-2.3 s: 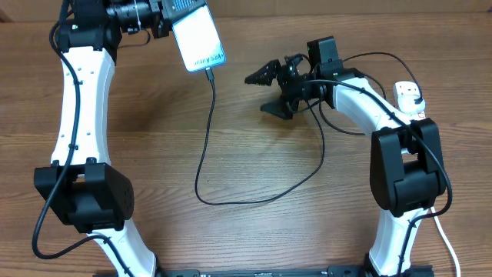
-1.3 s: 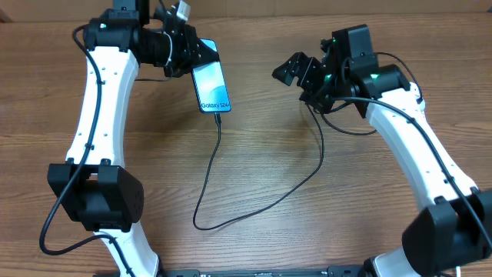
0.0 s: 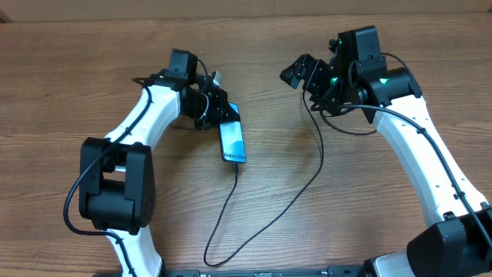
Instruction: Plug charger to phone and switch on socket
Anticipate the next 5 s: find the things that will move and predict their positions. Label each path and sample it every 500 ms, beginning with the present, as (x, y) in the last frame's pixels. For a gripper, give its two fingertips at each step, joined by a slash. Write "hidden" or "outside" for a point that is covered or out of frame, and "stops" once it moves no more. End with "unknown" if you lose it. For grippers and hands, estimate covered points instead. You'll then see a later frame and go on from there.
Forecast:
Galaxy smartphone with blue screen: (231, 132) (239, 144) (242, 148) (244, 151) (242, 152) (242, 155) (241, 160) (240, 163) (242, 161) stops
robot's left gripper: (238, 119)/(238, 118) (249, 132)/(250, 132) (248, 133)/(248, 133) (250, 136)/(250, 135) (247, 137)/(247, 136) (246, 142)/(246, 141) (245, 144)/(245, 144) (244, 150)/(244, 150) (246, 145)/(247, 145) stops

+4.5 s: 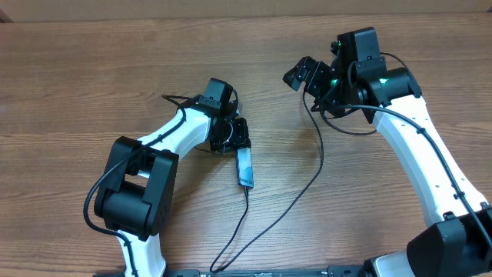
Galaxy smartphone with blue screen: (244, 158) (244, 158) (244, 159) (245, 159) (245, 159) (248, 159) (254, 159) stops
robot's left gripper: (244, 146)/(249, 144) (243, 146)/(250, 144) (243, 146)/(250, 144) (244, 146)/(252, 144) (243, 147)/(252, 144) (243, 147)/(252, 145) (242, 148)/(253, 145) (241, 149)/(255, 145) (220, 152)/(249, 145) (196, 119)/(232, 117) (169, 100)/(214, 102)
robot's right gripper: (287, 79)/(316, 98) (287, 79)/(316, 98) (287, 79)/(316, 98) (287, 79)/(316, 98) (287, 79)/(316, 98) (287, 79)/(316, 99) (287, 79)/(316, 99) (287, 80)/(316, 99) (288, 80)/(317, 99) (292, 85)/(322, 104) (287, 94)/(317, 113)

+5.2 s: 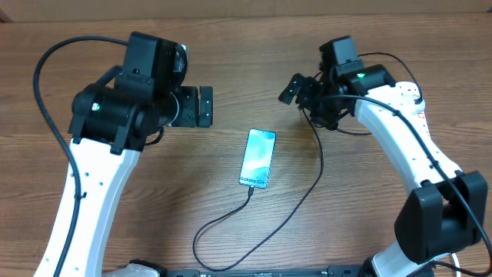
robot's right gripper: (282, 99)/(312, 118) (268, 110)/(300, 125) (303, 96)/(336, 114) (386, 75)/(415, 101) (417, 72)/(450, 95) (408, 86)/(439, 106) (398, 97)/(428, 114) (396, 95)/(426, 111) (398, 95)/(428, 111) (393, 98)/(422, 114) (393, 97)/(421, 113)

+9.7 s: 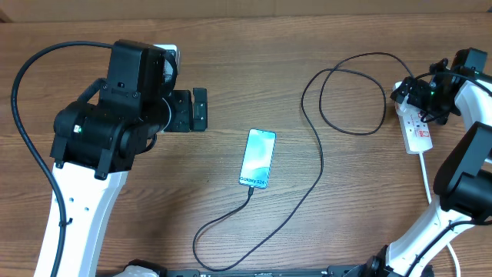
robot's right gripper: (394, 96)/(422, 111) (393, 97)/(422, 112) (393, 98)/(421, 113) (392, 98)/(420, 113) (392, 98)/(420, 113) (391, 98)/(418, 112) (390, 99)/(417, 114) (388, 103)/(416, 121) (411, 90)/(444, 112) (423, 89)/(459, 115) (430, 87)/(466, 116)

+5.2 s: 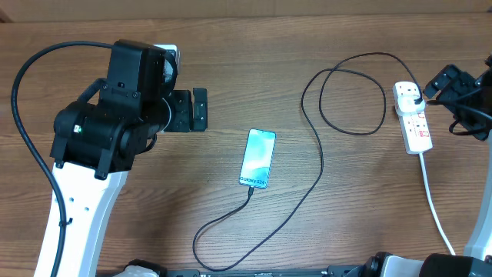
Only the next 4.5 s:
robot's left gripper: (155, 103)/(203, 104) (155, 102)/(203, 104) (155, 102)/(203, 104) (152, 110)/(200, 111) (149, 133)/(195, 136) (137, 133)/(186, 146) (137, 148)/(182, 158) (131, 163)/(171, 161) (125, 164)/(166, 161) (122, 165)/(163, 161)

